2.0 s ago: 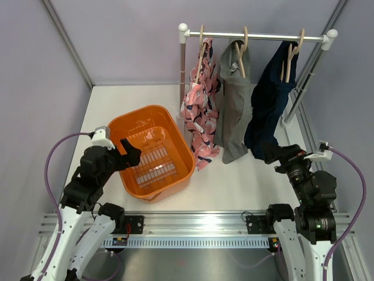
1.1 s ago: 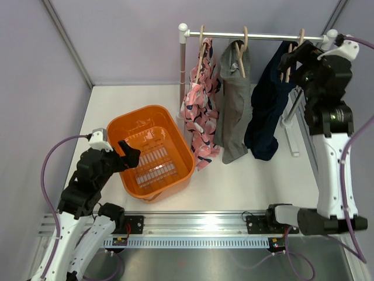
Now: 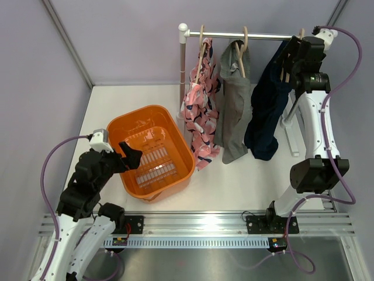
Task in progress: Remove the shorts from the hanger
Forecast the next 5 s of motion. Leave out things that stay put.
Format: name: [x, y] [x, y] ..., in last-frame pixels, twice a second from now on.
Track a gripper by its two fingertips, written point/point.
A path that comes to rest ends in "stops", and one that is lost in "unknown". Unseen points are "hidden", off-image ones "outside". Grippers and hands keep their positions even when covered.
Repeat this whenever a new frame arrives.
navy shorts: [270, 102] [271, 101] [271, 100] [271, 94] [270, 101] [274, 107] [271, 149] [265, 178] [264, 184] [266, 184] [266, 181]
wooden hanger: [286, 69] [286, 68] [287, 67] [288, 63] [288, 69] [294, 78] [289, 125] [277, 154] [273, 155] [274, 151] [275, 149]
robot's left gripper: [122, 154]/[141, 151] [123, 154]/[142, 152] [124, 155]/[143, 153] [125, 155]/[144, 153] [125, 155]/[144, 153] [125, 155]/[144, 153] [131, 153]/[149, 154] [176, 142]/[194, 151] [218, 136]/[240, 147] [232, 134]/[255, 146] [241, 132]/[241, 132]
robot's right gripper: [281, 57]/[298, 67] [284, 53]/[299, 62] [286, 53]/[297, 58] [287, 55]/[294, 58] [291, 61]/[291, 61] [298, 62]/[299, 62] [288, 117]/[289, 118] [271, 147]/[271, 147] [264, 151]/[265, 151] [264, 147]/[265, 147] [266, 145]/[266, 145]

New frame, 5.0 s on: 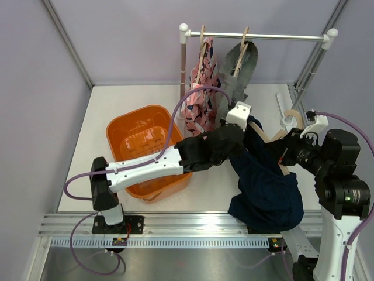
navy shorts: [266, 181] [264, 177] [269, 185] [268, 190] [239, 179] [190, 152] [114, 120] [138, 136] [156, 138] [157, 153] [157, 152]
wooden hanger: [275, 149] [274, 145] [278, 143] [280, 129] [283, 111] [285, 95] [280, 97] [279, 100] [278, 103] [277, 105] [279, 97]
robot's left gripper: [241, 131]/[241, 131] [236, 111]/[236, 111] [238, 117]/[238, 117] [248, 151]/[248, 151] [243, 205]/[243, 205] [188, 102]/[188, 102] [62, 33]/[62, 33] [133, 64]/[134, 64] [138, 85]/[138, 85] [143, 126]/[164, 122] [139, 138]/[160, 139]
robot's right gripper: [266, 145]/[266, 145] [267, 145]/[268, 145] [273, 143]/[274, 143] [278, 131]/[278, 131] [283, 94]/[284, 94] [288, 82]/[288, 83] [284, 83]/[285, 83] [283, 86]/[284, 86] [281, 89]/[281, 89] [279, 93]/[279, 93] [280, 83]/[281, 84]

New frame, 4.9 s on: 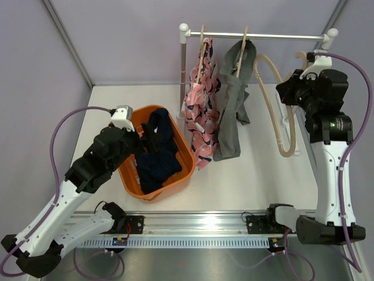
wooden hanger: [279, 100] [283, 77] [283, 67] [282, 67] [284, 69] [286, 69] [290, 71] stops
robot's left gripper: [140, 135]/[161, 136] [140, 146]/[161, 148] [143, 147]/[163, 151] stops
robot's right gripper: [279, 87]/[280, 87] [287, 58]/[288, 58] [281, 59]/[282, 59] [281, 59]/[282, 59] [283, 62]/[284, 62] [282, 65]/[285, 65] [288, 66]/[291, 67] [293, 67]/[297, 67] [294, 67]/[306, 71] [256, 61]/[269, 63] [237, 61]/[249, 63]

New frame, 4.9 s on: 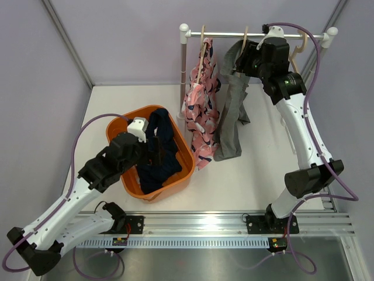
grey shorts: [234, 101] [233, 100] [233, 97] [235, 98] [237, 103] [236, 100] [236, 100] [236, 100] [237, 101] [238, 103] [244, 107]
wooden hanger: [240, 66] [239, 64] [239, 62] [242, 65] [245, 68] [244, 66] [244, 66] [244, 65] [245, 65] [245, 66] [253, 70]
robot's right gripper: [237, 62]/[250, 64] [235, 59]/[247, 61] [236, 54]/[246, 56] [240, 58]/[249, 60] [242, 58]/[252, 59] [251, 51]/[258, 51] [241, 52]/[249, 52] [239, 55]/[246, 56] [243, 54]/[246, 54] [245, 55]/[246, 55] [254, 53]/[255, 53]

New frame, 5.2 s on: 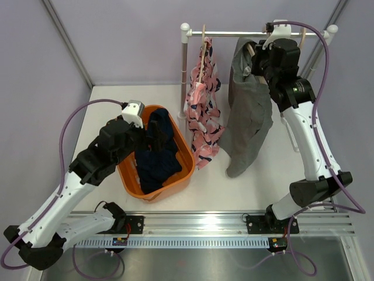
grey shorts: [248, 110] [261, 142] [268, 164] [265, 167] [265, 167] [265, 165] [266, 164] [269, 166] [272, 168] [268, 175] [250, 201]
wooden hanger: [257, 73] [272, 106] [277, 133] [269, 134] [269, 134] [269, 131] [270, 129] [271, 129] [272, 126] [269, 119] [266, 109]
robot's left gripper: [145, 131]/[166, 136] [191, 114]/[214, 124] [219, 104]/[242, 114] [230, 105]/[253, 116] [233, 109]/[242, 114] [232, 100]/[232, 101] [233, 100]/[234, 100] [235, 101]/[235, 101] [234, 109]/[234, 109] [241, 124]/[241, 124] [245, 206]/[245, 206]
robot's right gripper: [254, 58]/[255, 58] [272, 92]/[273, 92] [270, 120]/[271, 120] [262, 120]/[263, 120] [262, 120]/[263, 120] [263, 118]/[264, 118] [265, 118]/[266, 117] [267, 118]/[268, 118] [270, 115]/[271, 115] [271, 111]/[272, 111] [261, 90]/[262, 90]

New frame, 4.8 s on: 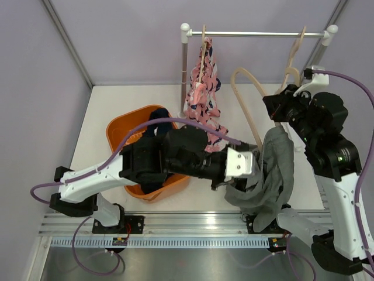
grey shorts: [265, 180] [221, 242] [187, 131] [152, 132] [145, 136] [140, 137] [147, 147] stops
wooden hanger: [266, 114] [264, 98] [265, 97] [266, 102] [266, 106] [266, 106] [266, 107] [265, 113] [263, 91] [254, 71] [265, 67]
robot's left gripper: [253, 179]/[253, 179] [234, 209]/[234, 209] [148, 62]/[149, 63] [99, 50]/[100, 50] [145, 77]/[145, 77] [138, 94]/[138, 94] [144, 144]/[158, 139] [132, 130]/[153, 126] [130, 131]/[151, 130] [129, 136]/[150, 136] [129, 137]/[150, 137]
robot's right gripper: [265, 97]/[267, 97] [264, 78]/[265, 78] [266, 76]/[267, 76] [266, 80]/[267, 80] [264, 86]/[266, 86] [265, 86]/[266, 86] [265, 87]/[266, 87] [258, 95]/[259, 95] [260, 70]/[262, 70] [253, 54]/[254, 54] [266, 51]/[267, 51]

